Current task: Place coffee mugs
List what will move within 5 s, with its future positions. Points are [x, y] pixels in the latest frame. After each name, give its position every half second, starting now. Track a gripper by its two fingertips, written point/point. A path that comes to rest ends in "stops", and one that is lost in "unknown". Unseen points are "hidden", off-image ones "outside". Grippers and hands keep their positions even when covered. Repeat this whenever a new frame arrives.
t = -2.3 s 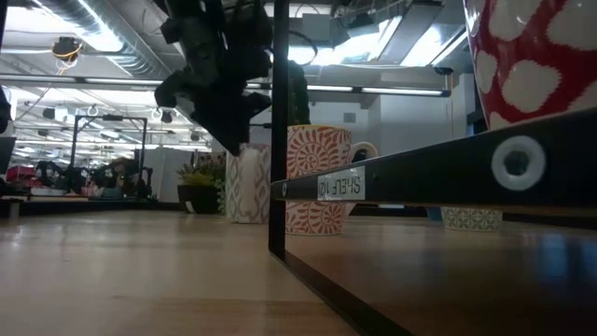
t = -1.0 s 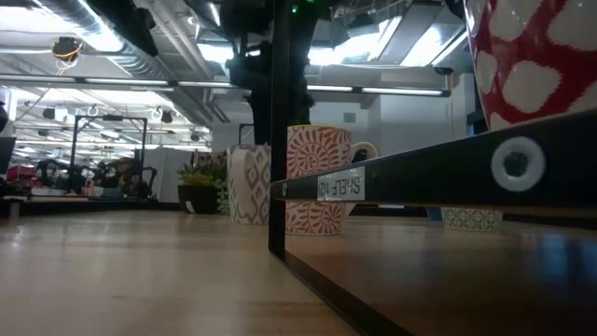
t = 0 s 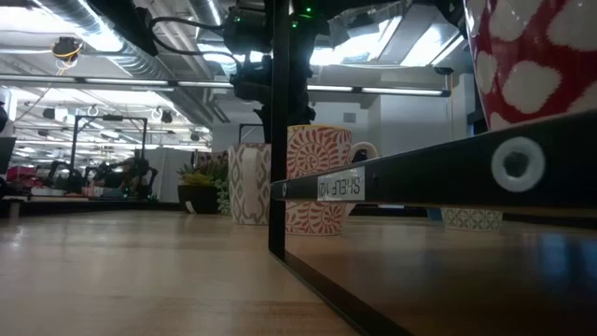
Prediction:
white mug with gray diamond pattern: [252, 184] [261, 182] [275, 179] [279, 180] [284, 182] [295, 177] [312, 134] [354, 52] hidden hidden hidden
robot's left gripper: [155, 54]/[148, 45] [158, 57]/[152, 51] [159, 58]/[154, 52] [159, 58]/[154, 52] [159, 58]/[154, 53] [159, 59]/[155, 54] [159, 59]/[155, 54] [159, 59]/[155, 53] [166, 54]/[163, 48] stops
robot's right gripper: [266, 150]/[266, 150] [270, 130]/[270, 130] [281, 132]/[281, 132] [283, 134]/[286, 136] [296, 156]/[299, 157] [299, 161]/[299, 161] [298, 112]/[298, 112] [355, 21]/[355, 21] outside outside outside

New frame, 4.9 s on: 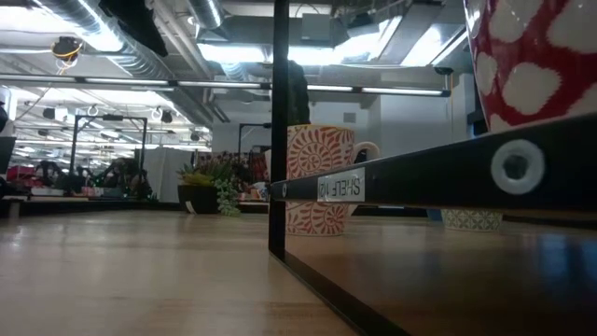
robot's right gripper: outside outside outside outside outside outside outside [453, 33]/[457, 37] [423, 104]/[423, 103] [434, 152]/[437, 149] [437, 178]/[438, 176]

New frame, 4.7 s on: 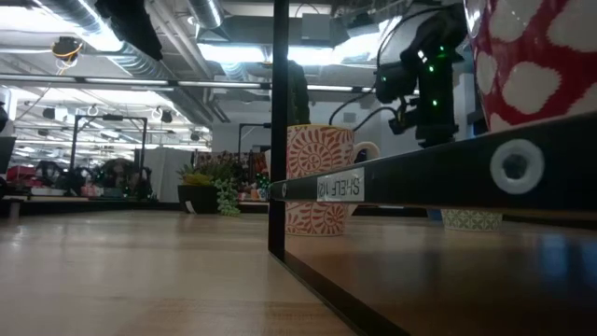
blue and white mug: [441, 198] [441, 194] [396, 79] [417, 64] [438, 48] [438, 60] [429, 56] [423, 67] [419, 71] [417, 77] [412, 79]
robot's right gripper: [432, 169]/[435, 165] [433, 175]/[433, 174] [400, 69]/[400, 69] outside outside outside outside [501, 1]/[501, 1] [494, 10]/[494, 10] outside [463, 12]/[462, 12]

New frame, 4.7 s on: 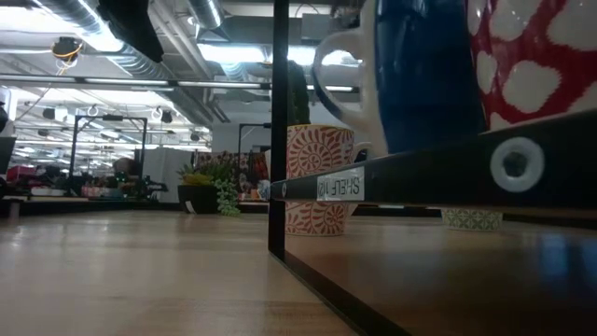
blue and white mug: [416, 79] [408, 79] [402, 78] [399, 77] [399, 77] [399, 77] [399, 77] [403, 74] [410, 70] [398, 73] [391, 75]
mug with red leaf swirl pattern: [321, 179] [321, 179] [321, 179] [321, 179] [321, 179] [321, 179] [321, 179] [322, 179] [323, 178] [317, 162] hidden
robot's right gripper: [483, 24]/[483, 24] [465, 16]/[465, 16] [466, 35]/[464, 35] [481, 31]/[440, 42] outside outside [308, 43]/[291, 48] [346, 134]/[326, 134] [334, 142]/[332, 141] [330, 130]/[330, 130] [336, 56]/[336, 56]

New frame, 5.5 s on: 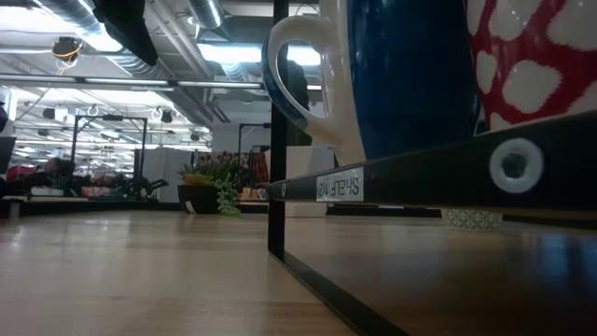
mug with red leaf swirl pattern: hidden [471, 99] [471, 105] [469, 110] stops
robot's right gripper: [490, 2]/[490, 2] outside outside outside outside outside/[590, 53] outside/[555, 4] [451, 5]/[433, 10] [487, 131]/[469, 132] [482, 161]/[480, 161] [480, 83]/[480, 83]

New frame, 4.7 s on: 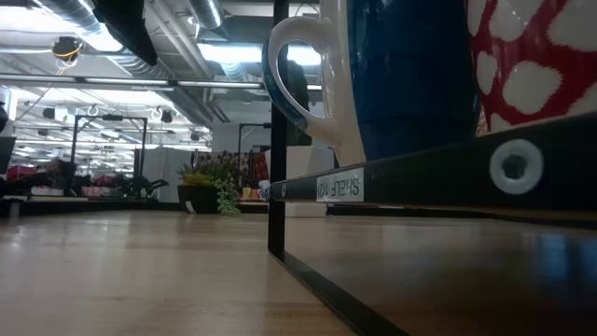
robot's left gripper: [156, 64]/[155, 60] [155, 64]/[155, 60] [156, 64]/[156, 60] [156, 64]/[156, 60] [156, 64]/[156, 60] [156, 64]/[156, 60] [156, 64]/[156, 60] [161, 61]/[161, 57] [192, 15]/[188, 2] outside outside
robot's right gripper: [467, 140]/[466, 140] [548, 66]/[548, 66] outside outside outside outside outside outside outside outside outside

